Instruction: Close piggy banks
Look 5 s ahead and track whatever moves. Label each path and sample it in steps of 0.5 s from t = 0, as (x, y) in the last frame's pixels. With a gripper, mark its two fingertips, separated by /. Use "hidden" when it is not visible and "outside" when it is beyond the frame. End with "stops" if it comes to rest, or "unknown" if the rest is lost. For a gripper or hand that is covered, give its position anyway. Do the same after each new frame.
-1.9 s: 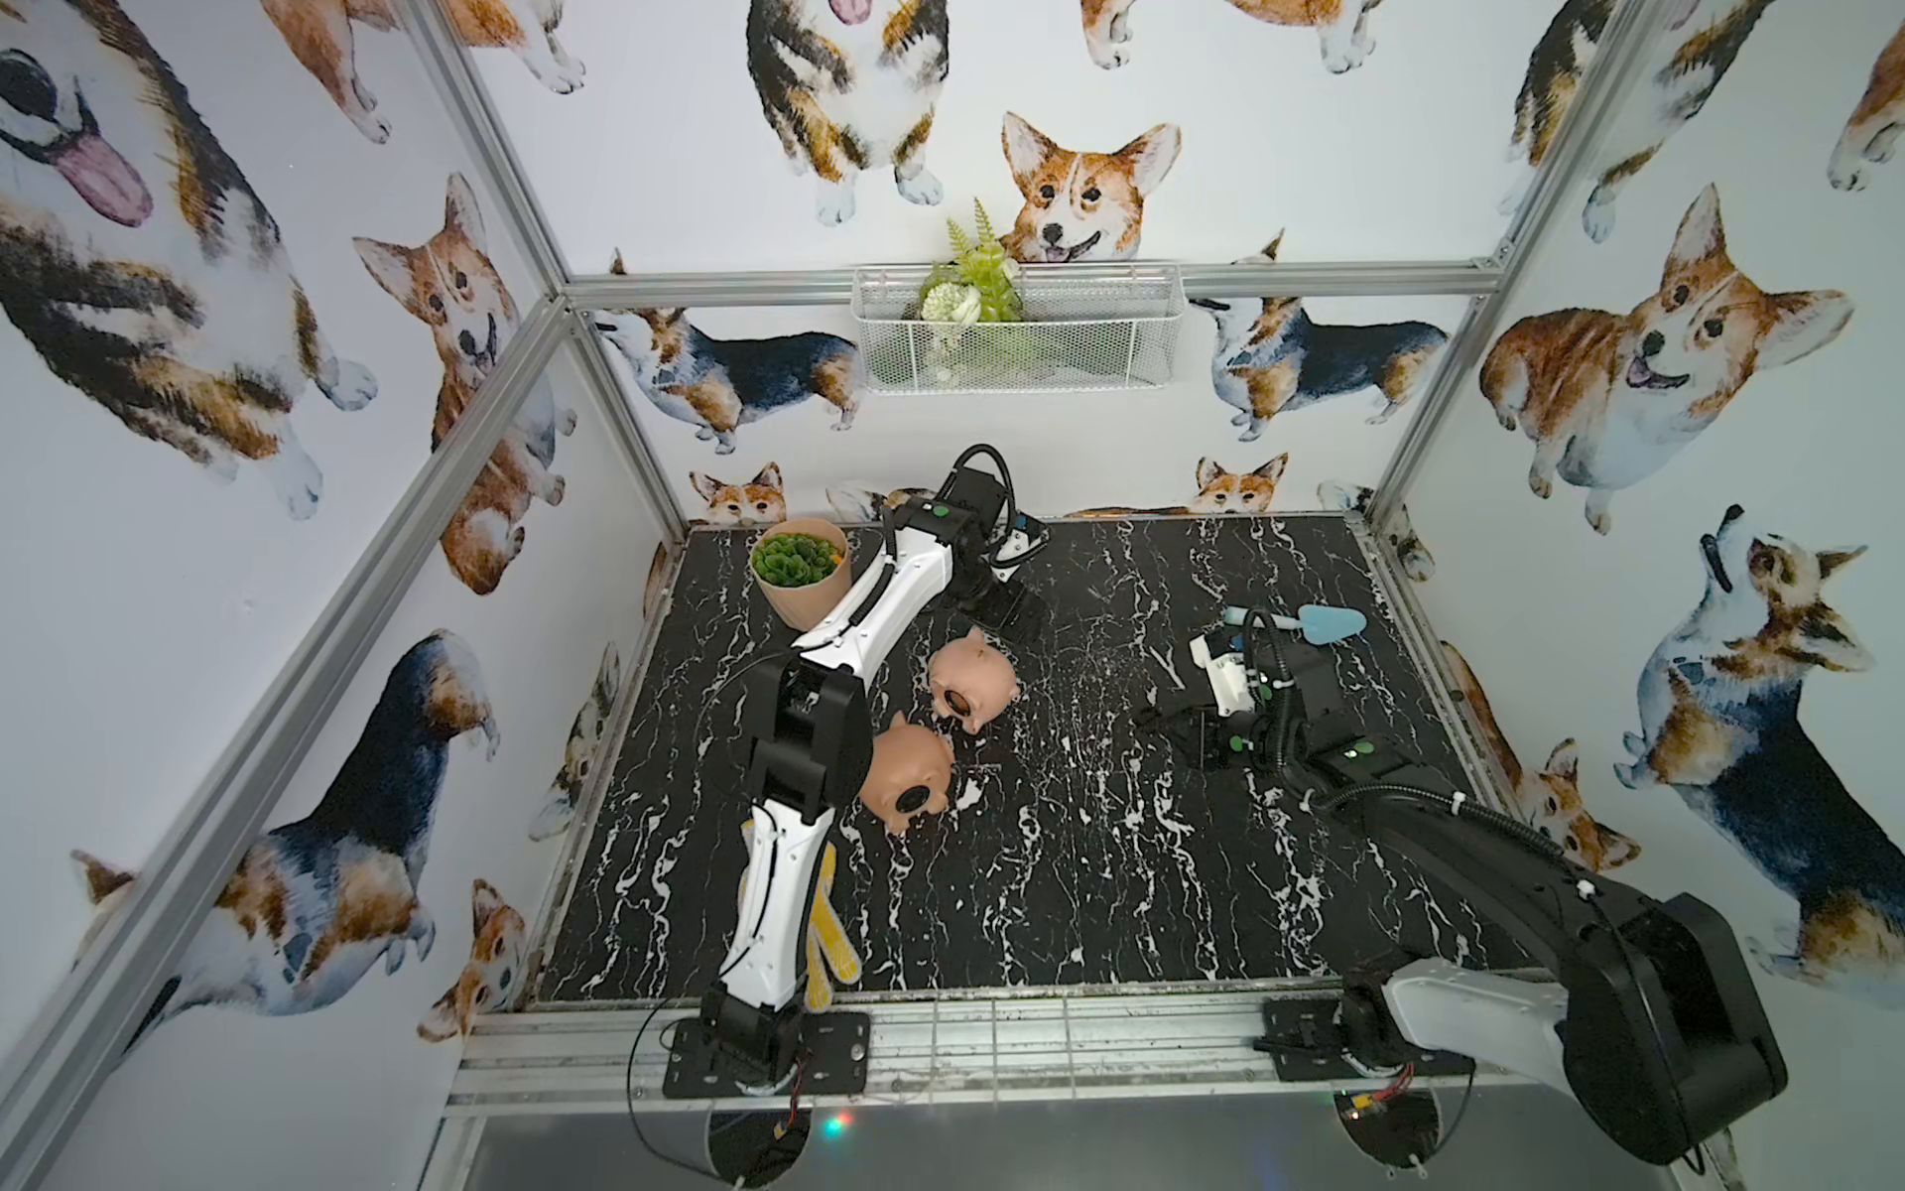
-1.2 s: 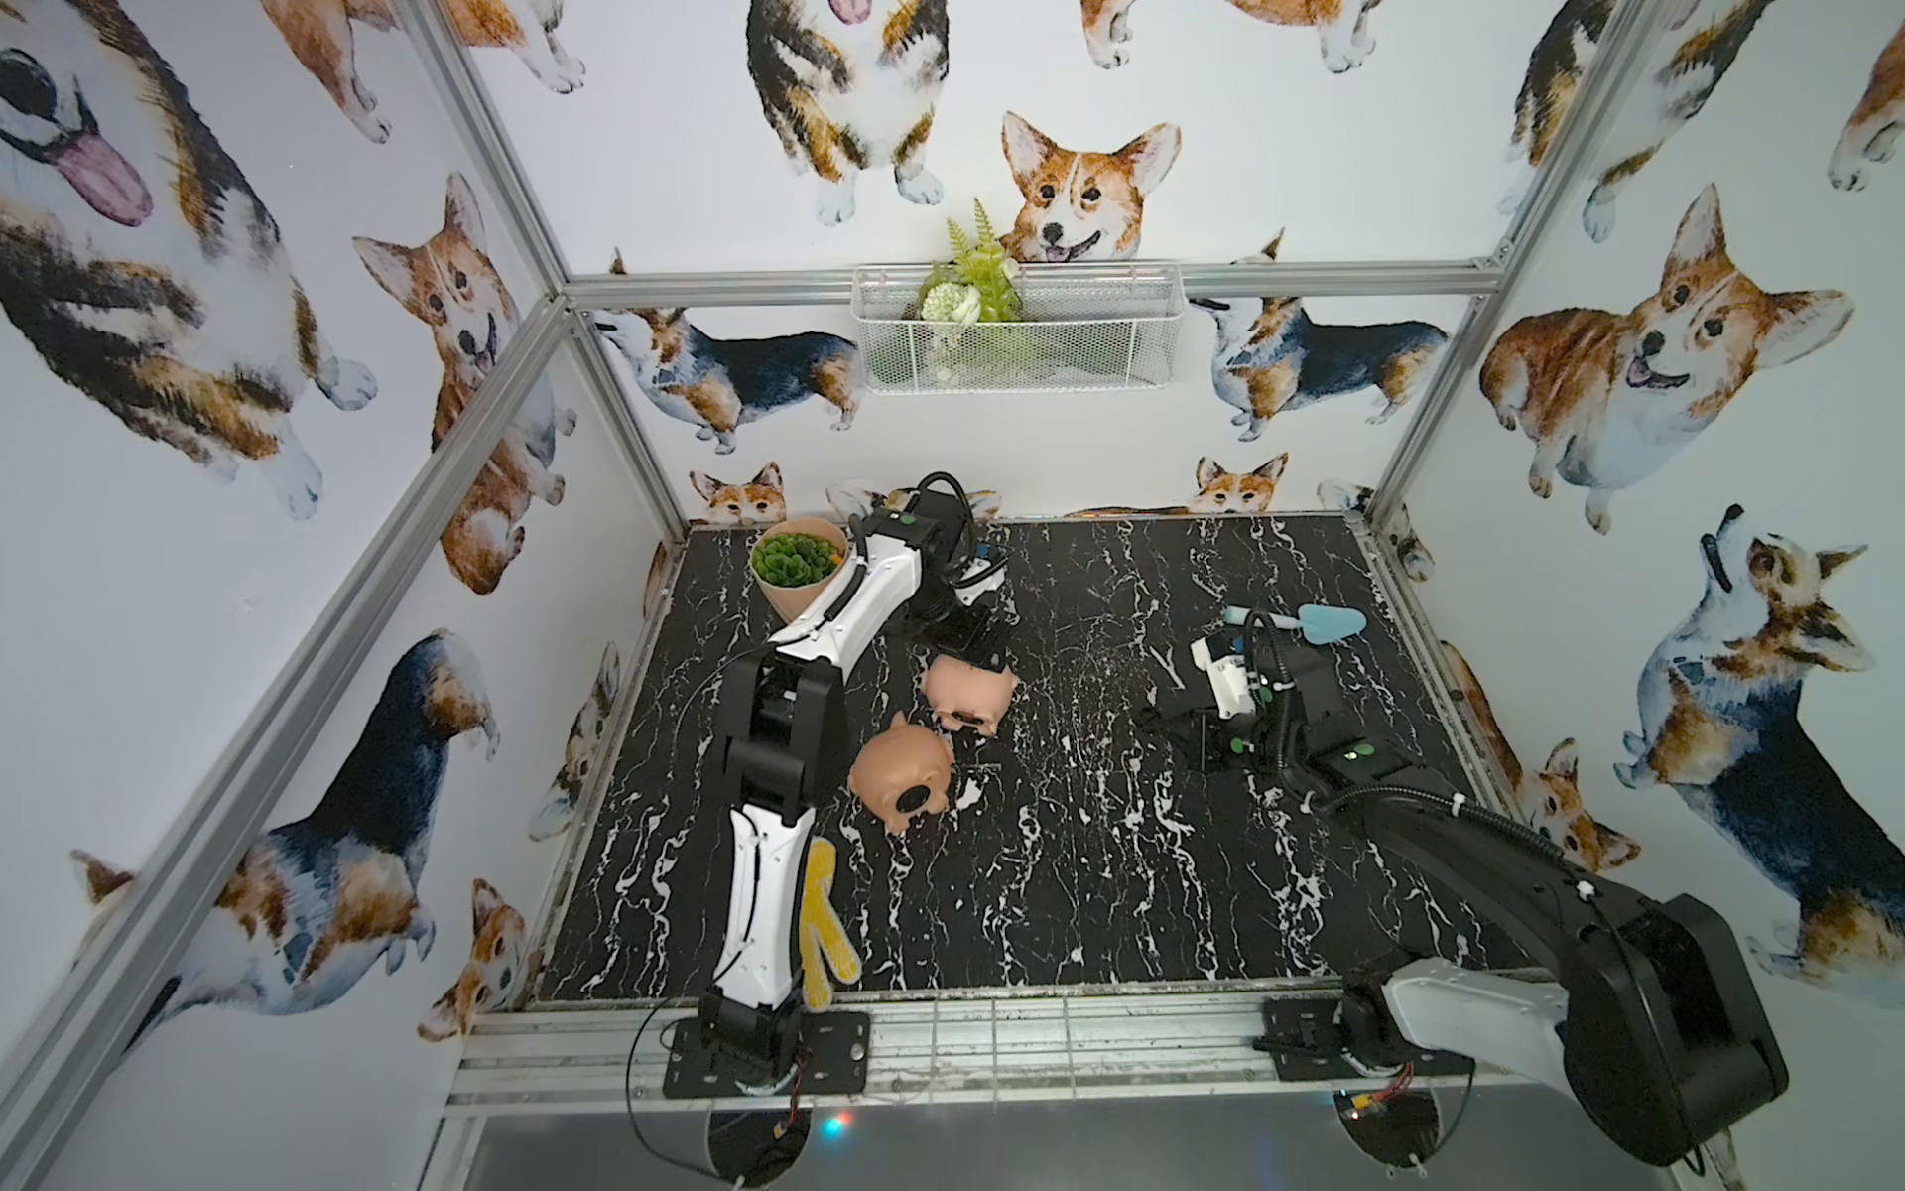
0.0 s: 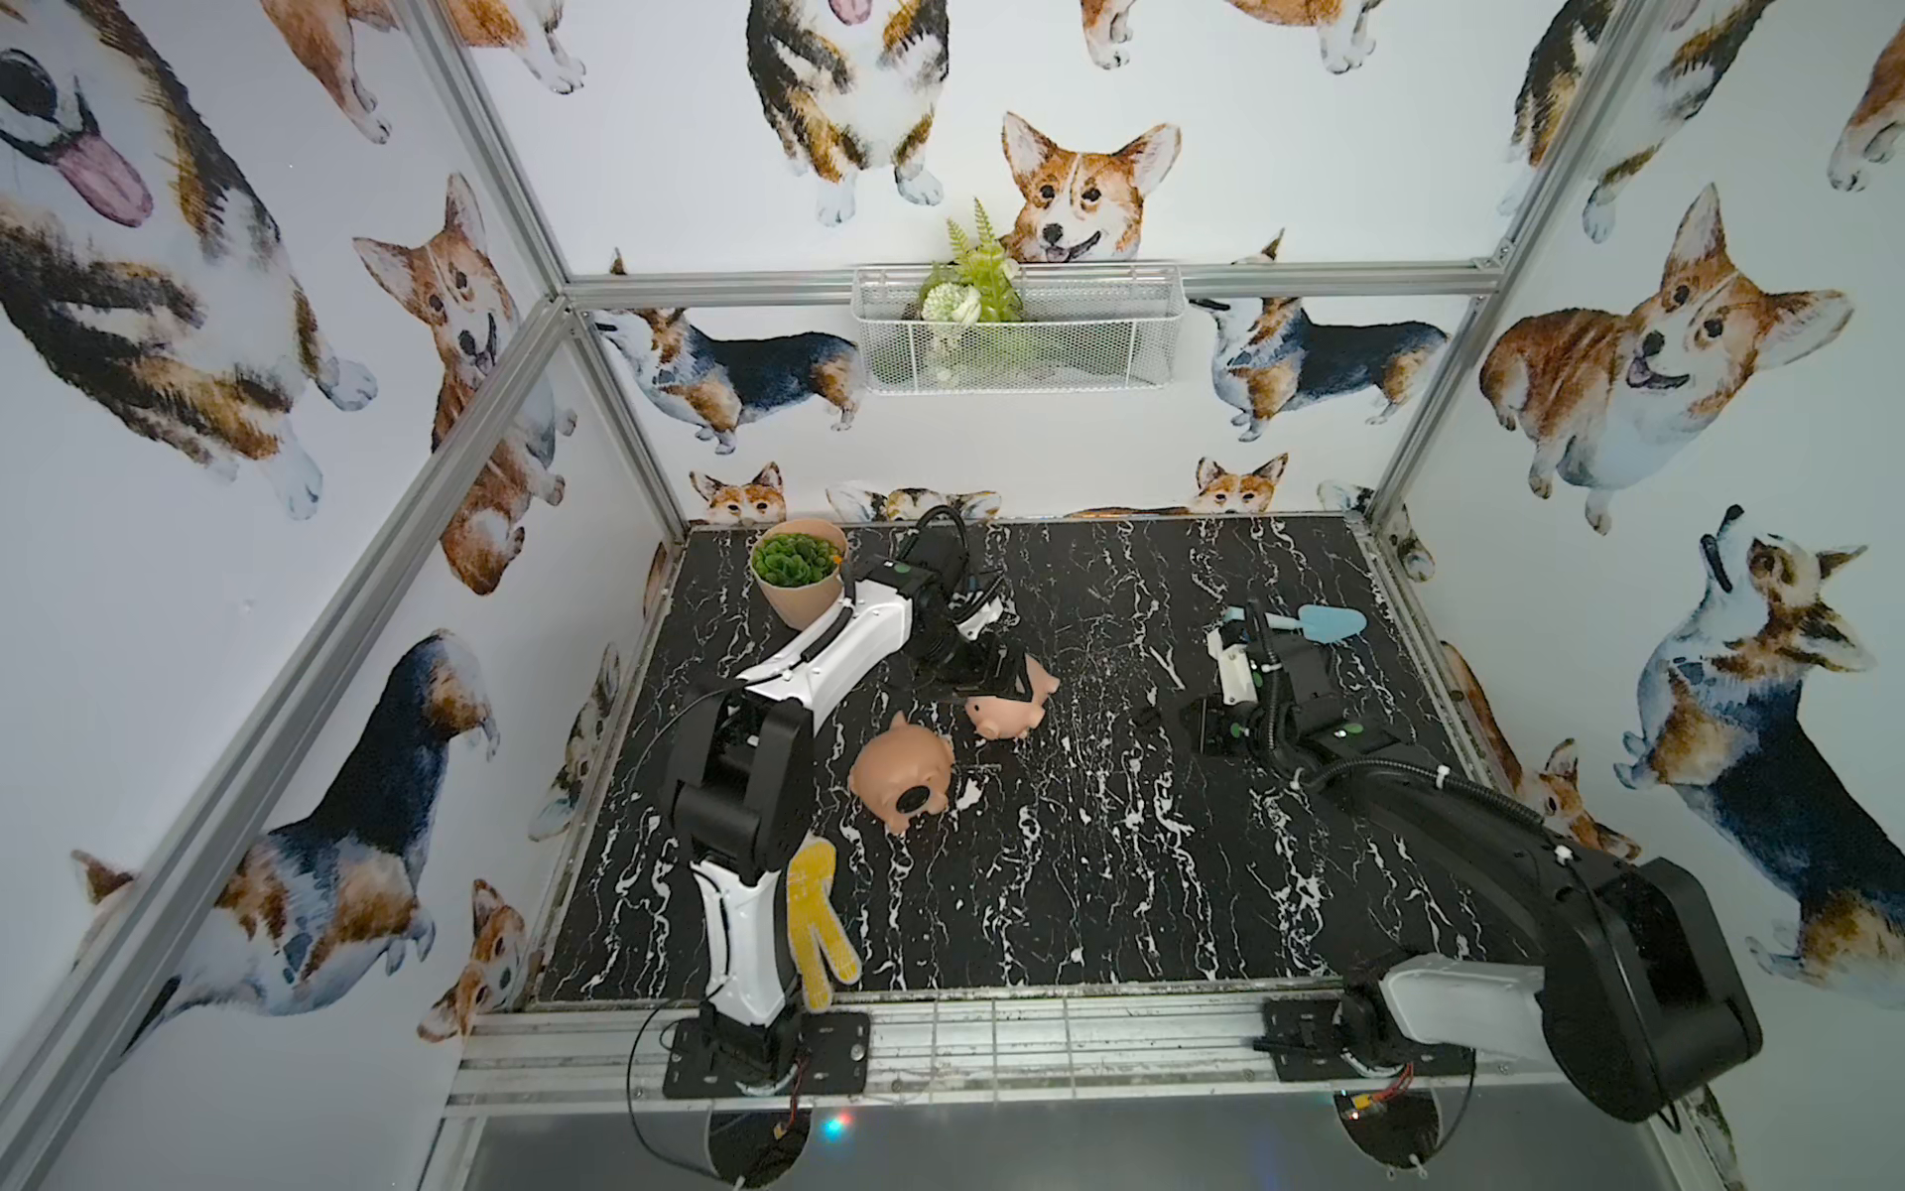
left gripper: (1030, 679)/(997, 697) (1024, 664)/(1003, 685) (997, 667)/(979, 691) stops
right gripper: (1179, 703)/(1182, 727) (1161, 682)/(1164, 709) (1137, 688)/(1149, 712) (1134, 696)/(1153, 716) stops

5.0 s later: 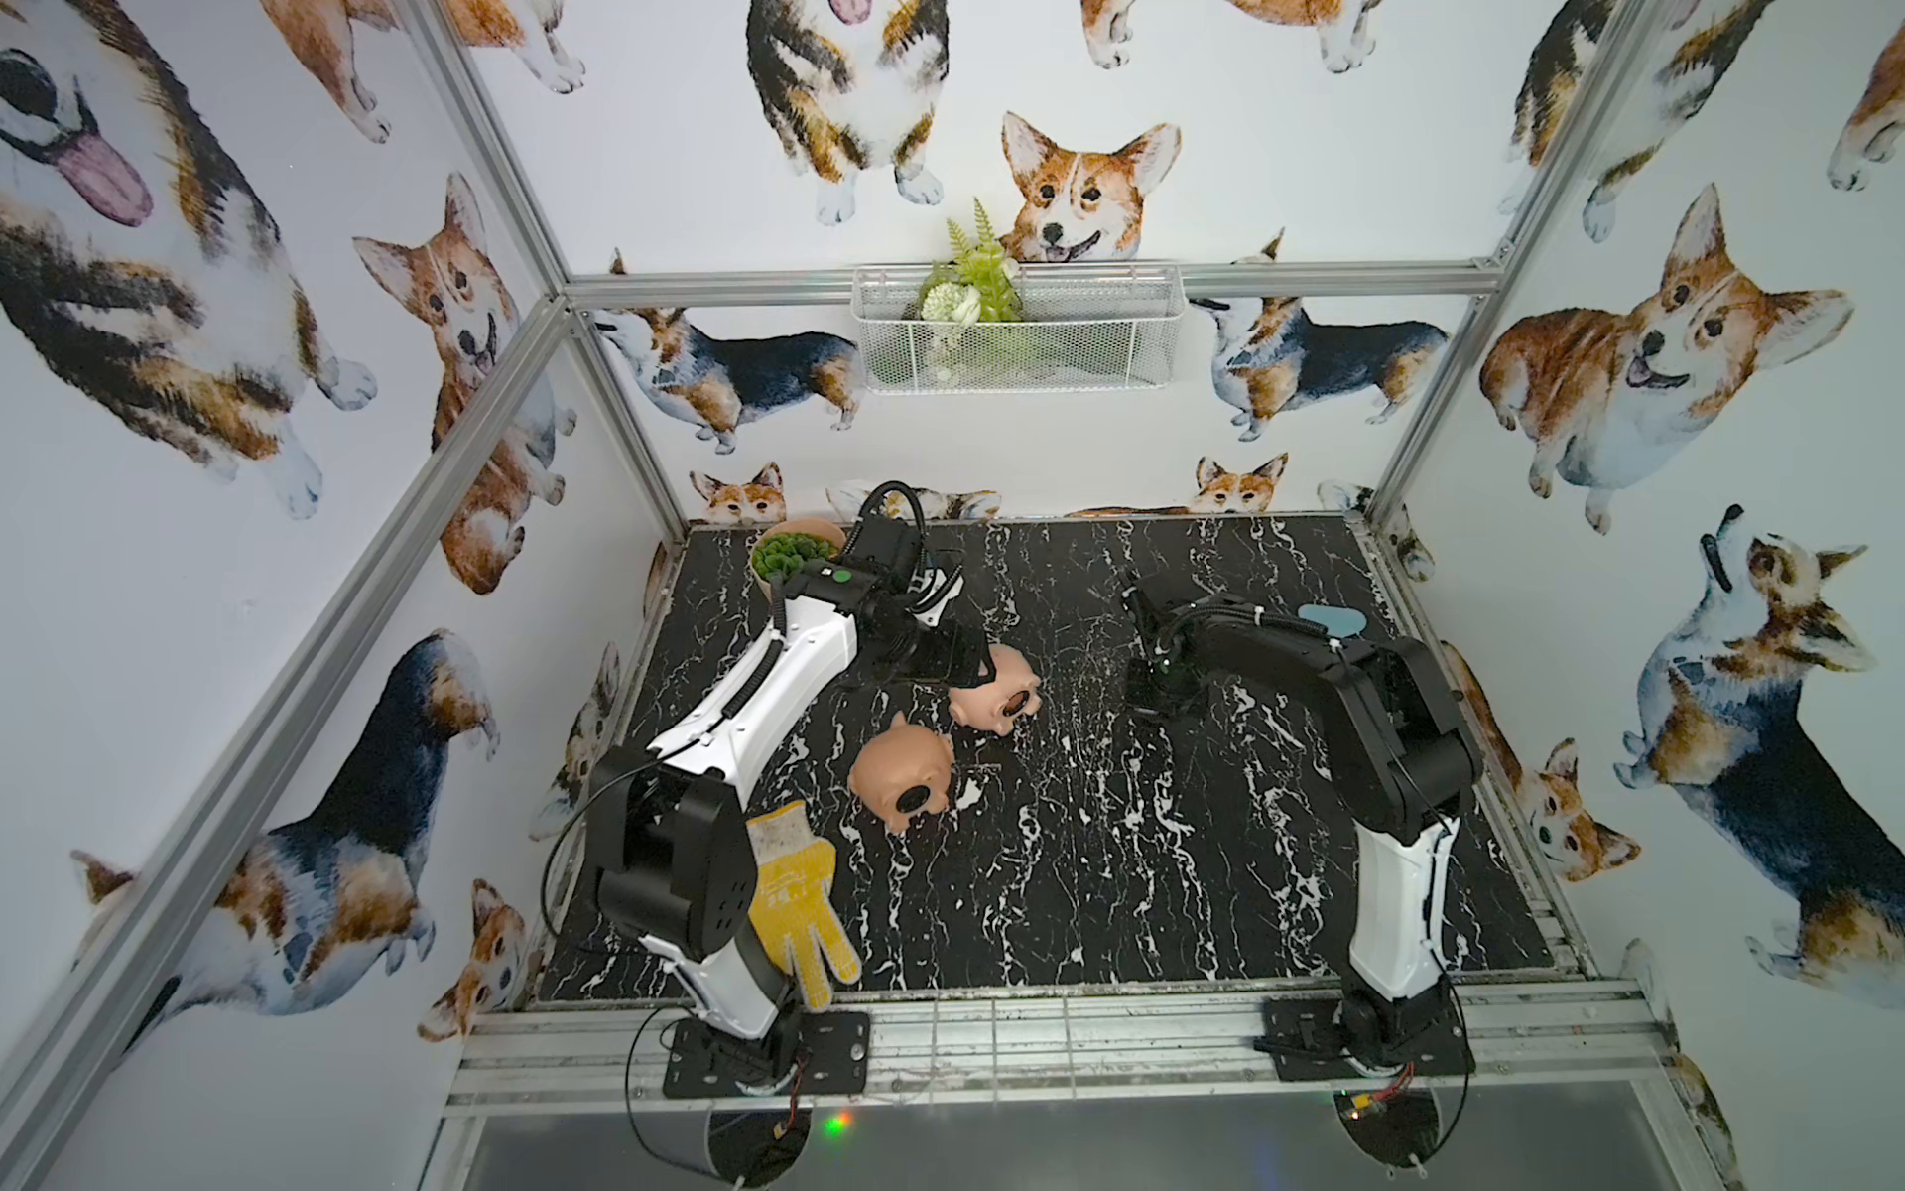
light pink piggy bank: (994, 688) (994, 688) (994, 688) (991, 691) (991, 691) (997, 691) (1009, 697) (1039, 721) (1036, 715) stops
left gripper: (994, 661)/(976, 685) (991, 649)/(973, 676) (1012, 622)/(985, 646) (1018, 658)/(991, 673) (1018, 682)/(985, 685) (1021, 673)/(988, 679) (1033, 676)/(997, 679) (1060, 709)/(1024, 709) stops

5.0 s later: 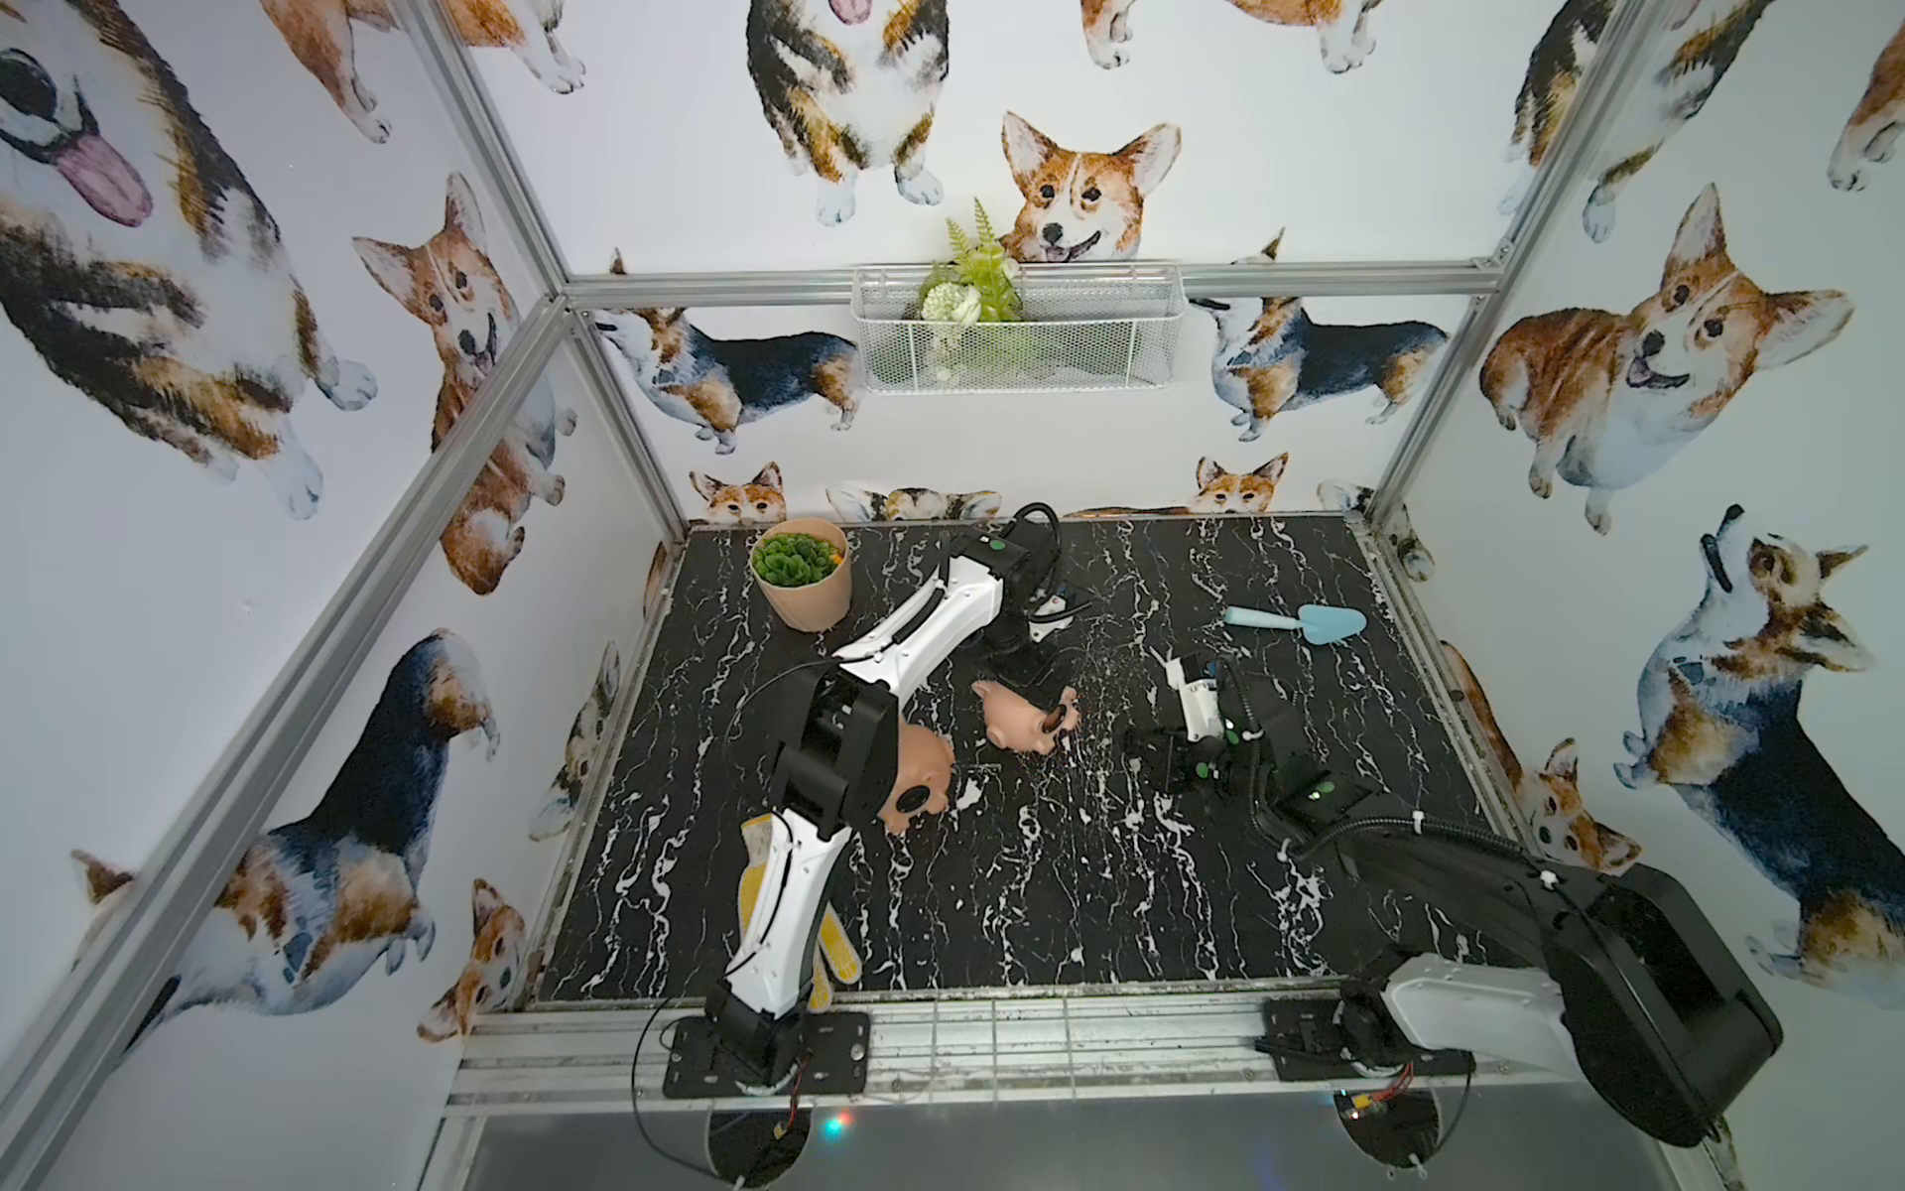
black round plug: (1131, 738) (1128, 742) (1122, 742) (1105, 734) (1094, 738) (1086, 738) (1077, 736) (1070, 733) stops
right gripper: (1131, 729)/(1134, 750) (1128, 733)/(1131, 754) (1122, 733)/(1124, 754) (1108, 725)/(1105, 745) (1097, 729)/(1094, 747) (1092, 729)/(1086, 747) (1083, 727)/(1077, 745) (1076, 724)/(1070, 742) stops

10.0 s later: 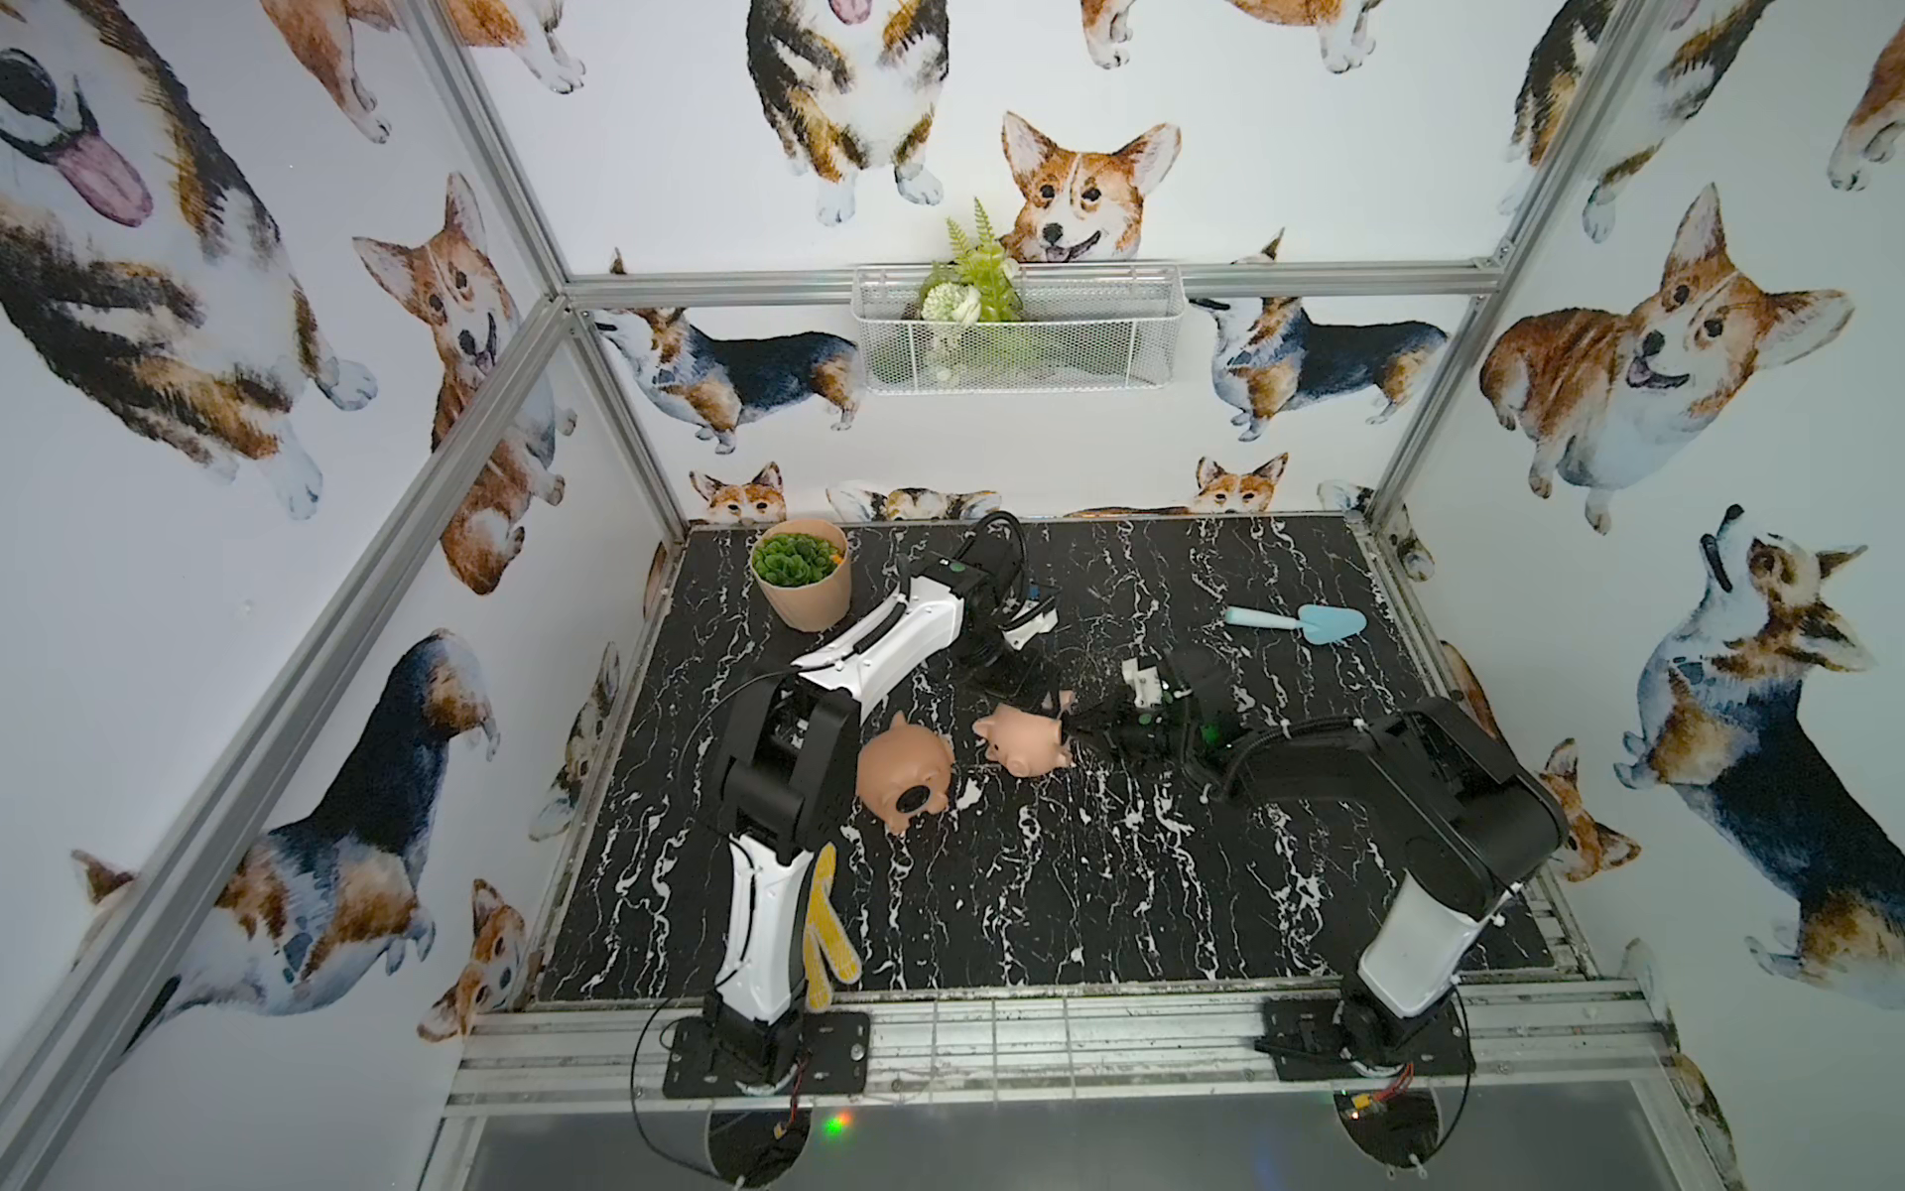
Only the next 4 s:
left gripper: (1060, 712)/(1024, 709) (1060, 721)/(1024, 718) (1057, 700)/(1024, 706) (964, 647)/(930, 657) (853, 700)/(804, 700) (755, 745)/(708, 746) (780, 731)/(729, 733) (839, 713)/(799, 714) (848, 706)/(810, 709)
right gripper: (1069, 712)/(1075, 744) (1075, 718)/(1080, 747) (1104, 706)/(1116, 732) (1182, 662)/(1195, 690) (1272, 675)/(1279, 707) (1288, 708)/(1301, 738) (1283, 715)/(1298, 744) stops

